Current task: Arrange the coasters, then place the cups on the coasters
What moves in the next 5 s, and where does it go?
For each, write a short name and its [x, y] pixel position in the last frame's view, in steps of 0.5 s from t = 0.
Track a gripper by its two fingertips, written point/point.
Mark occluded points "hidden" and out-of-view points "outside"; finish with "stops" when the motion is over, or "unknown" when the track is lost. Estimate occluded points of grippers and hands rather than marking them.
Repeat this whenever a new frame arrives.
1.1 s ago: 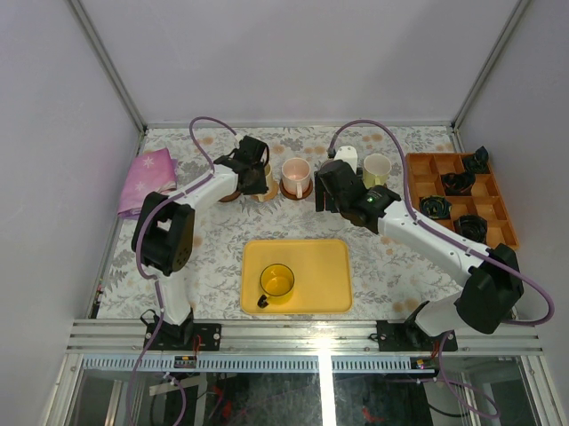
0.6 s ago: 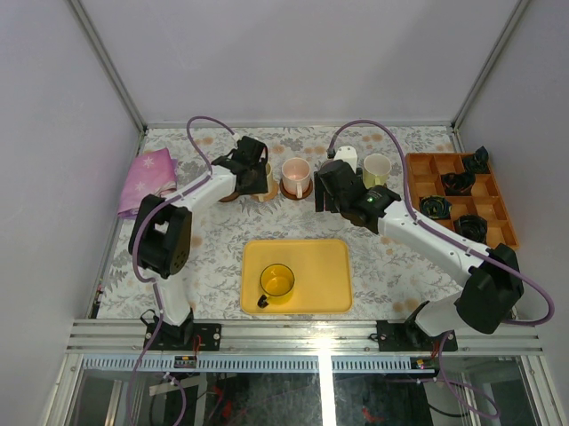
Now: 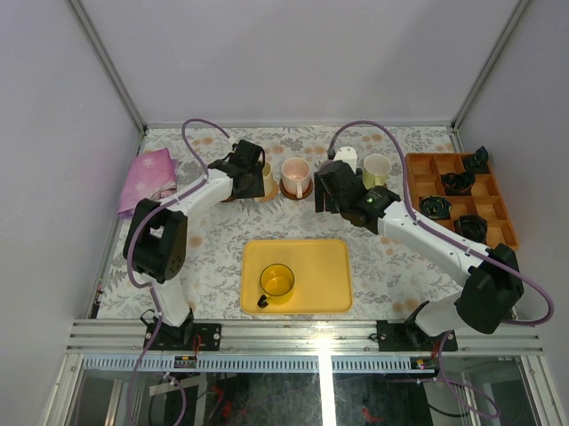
yellow glass cup with black handle: [276, 283] [276, 283] [276, 283] [276, 283] [276, 283] [276, 279] [271, 273] [265, 247] [239, 213] [213, 182] [219, 175]
robot's left gripper: [244, 195]/[256, 194] [241, 201]/[267, 198] [242, 243]/[271, 245] [249, 292]/[277, 300] [250, 295]/[279, 306] [256, 293]/[273, 299] [262, 292]/[265, 293] [257, 265]/[261, 266] [232, 232]/[237, 232] [212, 200]/[215, 199] [216, 187]/[220, 186]
robot's right gripper: [321, 199]/[344, 197] [322, 200]/[345, 198] [320, 202]/[343, 199] [319, 210]/[341, 207] [325, 214]/[348, 211] [327, 215]/[350, 213] [326, 216]/[349, 213] [326, 215]/[349, 213] [327, 212]/[350, 210] [325, 210]/[347, 207] [324, 202]/[347, 198]

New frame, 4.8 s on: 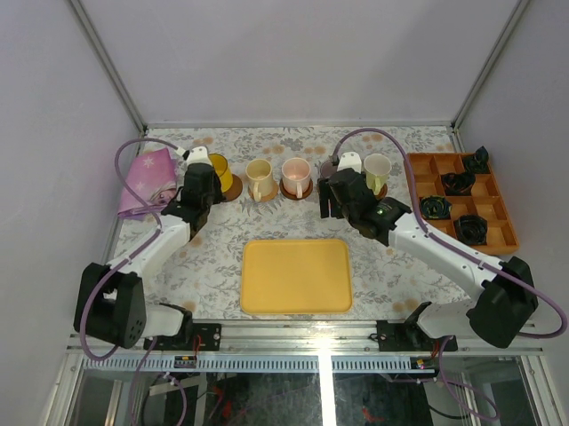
robot's left gripper: [214, 187]/[217, 186] [218, 189]/[221, 189] [218, 186]/[222, 186] [219, 189]/[222, 188] [210, 186]/[229, 183] [204, 189]/[224, 184] [201, 199]/[222, 193] [199, 201]/[219, 194] [196, 194]/[224, 183] [175, 188]/[205, 173] [145, 194]/[176, 174]
robot's right gripper: [324, 202]/[347, 198] [324, 202]/[347, 198] [324, 203]/[346, 199] [322, 204]/[345, 199] [321, 204]/[344, 200] [320, 205]/[342, 200] [320, 205]/[342, 201] [320, 205]/[342, 200] [331, 195]/[357, 192] [394, 182]/[427, 192] [422, 188]/[455, 205]

